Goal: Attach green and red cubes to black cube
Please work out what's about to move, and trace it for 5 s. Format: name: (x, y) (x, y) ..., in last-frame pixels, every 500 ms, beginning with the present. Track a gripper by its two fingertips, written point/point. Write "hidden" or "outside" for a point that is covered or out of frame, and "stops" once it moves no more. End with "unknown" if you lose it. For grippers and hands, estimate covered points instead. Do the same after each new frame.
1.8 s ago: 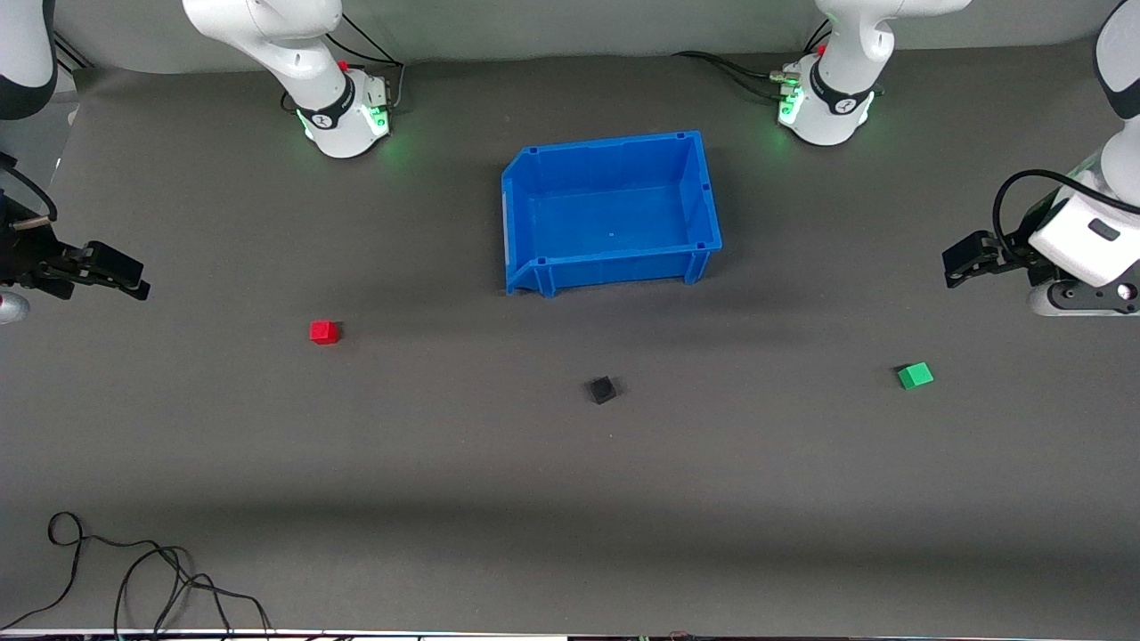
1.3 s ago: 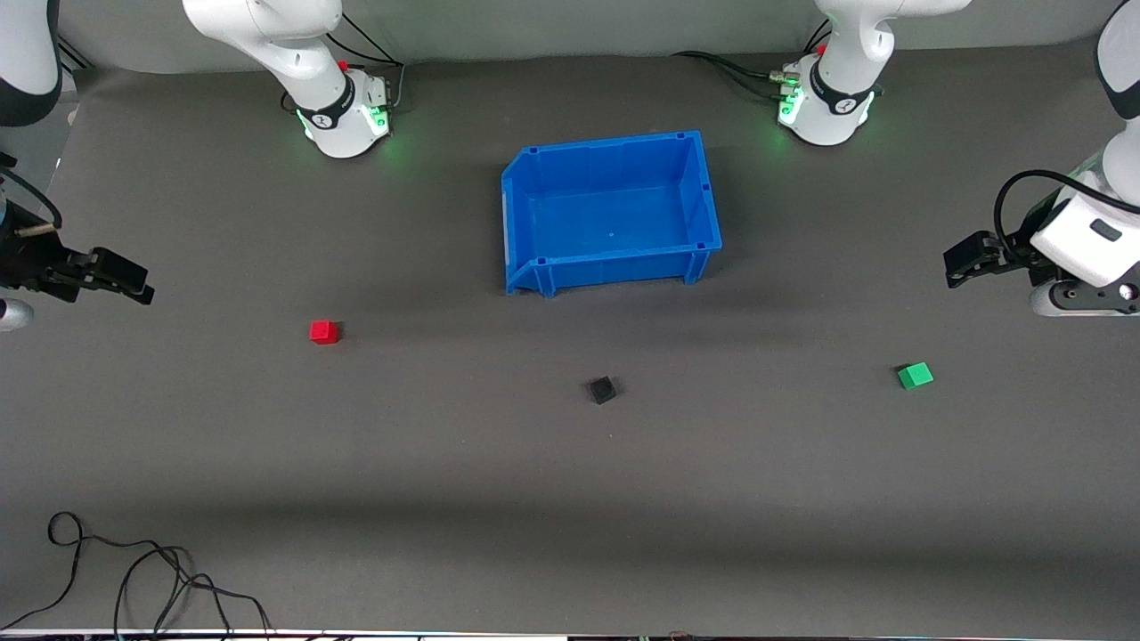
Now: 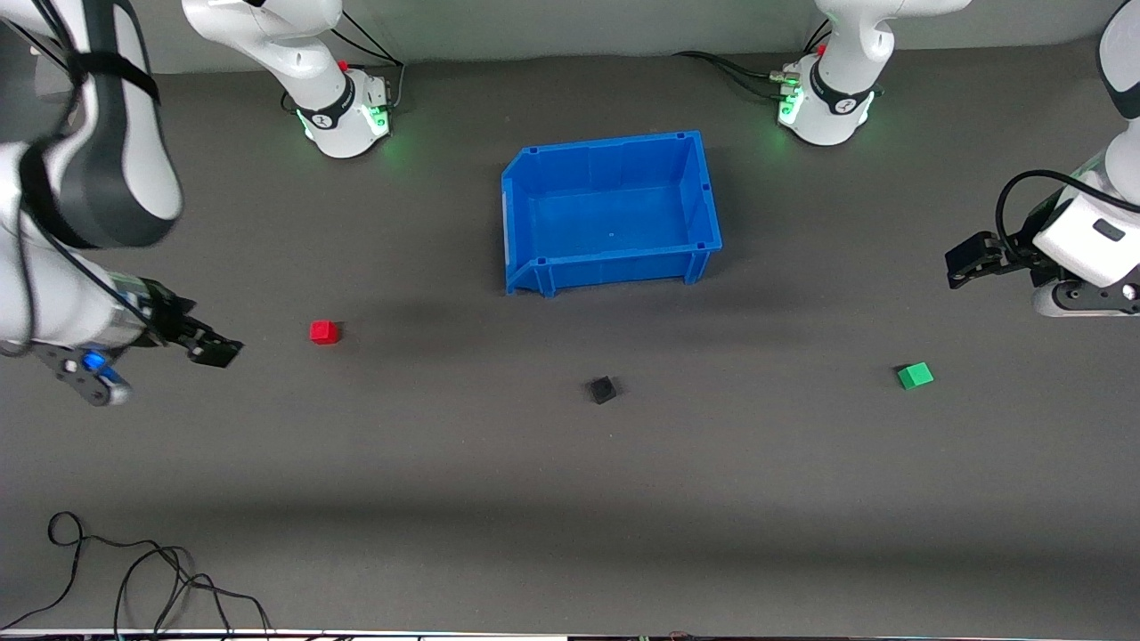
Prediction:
red cube: (324, 331) (324, 331) (324, 331) (324, 331) (324, 332) (323, 333) (337, 346) (371, 376) (403, 406) (438, 419) (464, 425)
robot's left gripper: (954, 282)/(1030, 280) (957, 283)/(1033, 280) (977, 295)/(1044, 271) (986, 306)/(1035, 263) (1021, 329)/(1037, 269) (1043, 358)/(1026, 298) (1031, 360)/(1005, 308) (977, 368)/(953, 322) (925, 390)/(902, 347) (930, 391)/(908, 348) (920, 380)/(911, 363)
robot's right gripper: (195, 310)/(238, 348) (251, 321)/(280, 362) (274, 318)/(290, 359) (305, 321)/(313, 362) (316, 320)/(323, 361) (321, 325)/(326, 349) (322, 335)/(326, 352) (356, 368)/(359, 388) (401, 399)/(405, 420) (443, 410)/(444, 431) (458, 418)/(459, 439)

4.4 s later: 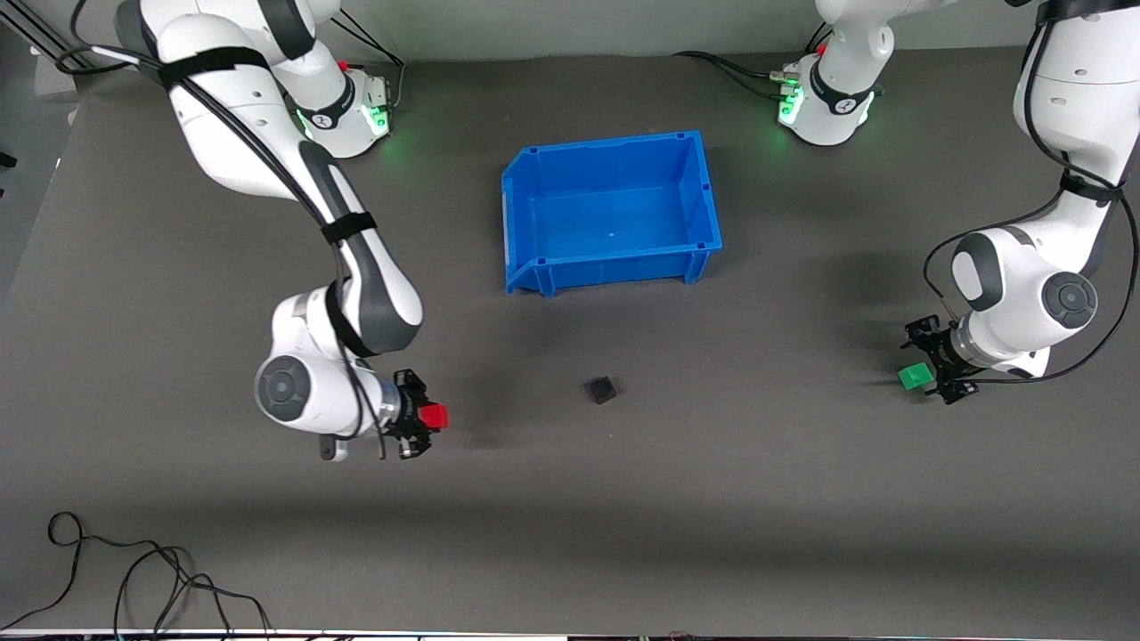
red cube: (433, 417) (454, 425) (499, 424) (534, 421) (554, 413) (573, 405) (583, 400) (590, 405) stops
black cube: (604, 388) (604, 388) (604, 388) (604, 388) (604, 388) (604, 388) (604, 392) (610, 402) (615, 406) stops
green cube: (914, 376) (912, 372) (875, 379) (830, 380) (772, 374) (714, 368) (679, 372) (657, 381) (650, 390) (643, 395) (641, 398)
robot's left gripper: (928, 391)/(906, 349) (922, 381)/(911, 360) (905, 386)/(898, 368) (831, 393)/(825, 374) (759, 378)/(752, 360) (721, 371)/(713, 354) (689, 377)/(680, 360) (668, 386)/(659, 369) (656, 397)/(648, 380) stops
robot's right gripper: (433, 409)/(435, 430) (455, 417)/(456, 438) (494, 416)/(494, 437) (558, 411)/(560, 431) (569, 401)/(574, 419) (570, 400)/(574, 419) (581, 393)/(585, 412) (586, 399)/(588, 418) (597, 400)/(597, 419) stops

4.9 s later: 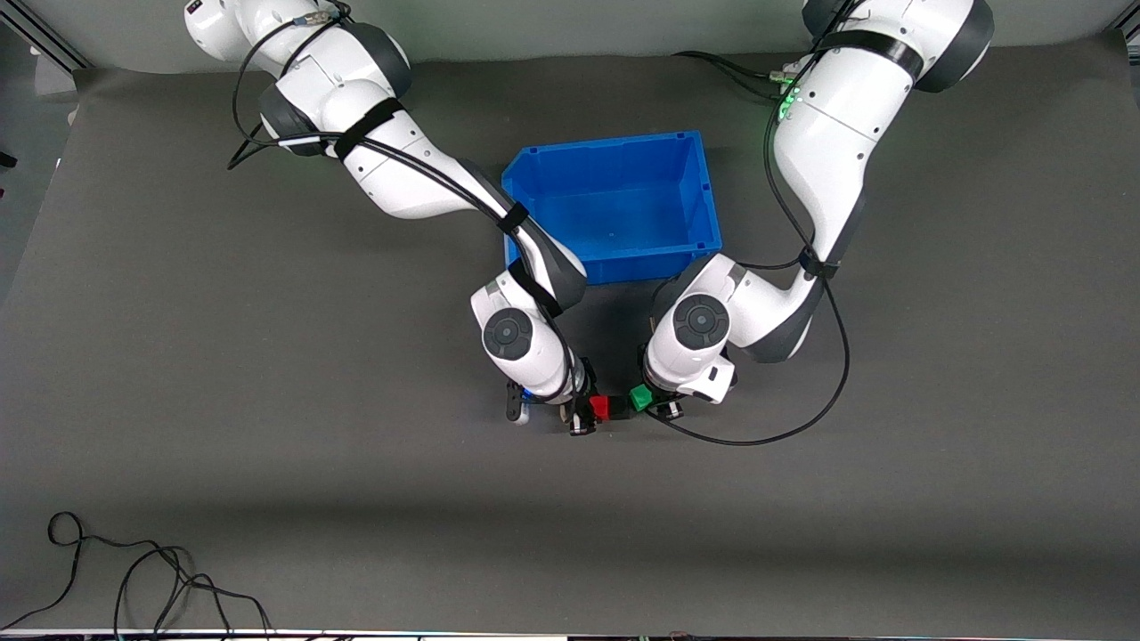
robot's left gripper: (652, 403)/(645, 386) (653, 408)/(647, 391) (661, 425)/(644, 381) (731, 469)/(713, 417) (845, 457)/(842, 392) (973, 384)/(995, 320) (1038, 322)/(1077, 263) (1003, 312)/(1067, 277) (993, 295)/(1075, 292) (978, 278)/(1062, 280) (970, 263)/(1056, 271)
robot's right gripper: (597, 402)/(597, 421) (597, 402)/(597, 421) (594, 398)/(593, 435) (553, 384)/(564, 434) (469, 343)/(491, 395) (362, 302)/(396, 351) (306, 269)/(349, 311) (238, 263)/(283, 300) (173, 246)/(231, 266) (140, 244)/(201, 260) (124, 255)/(188, 269)

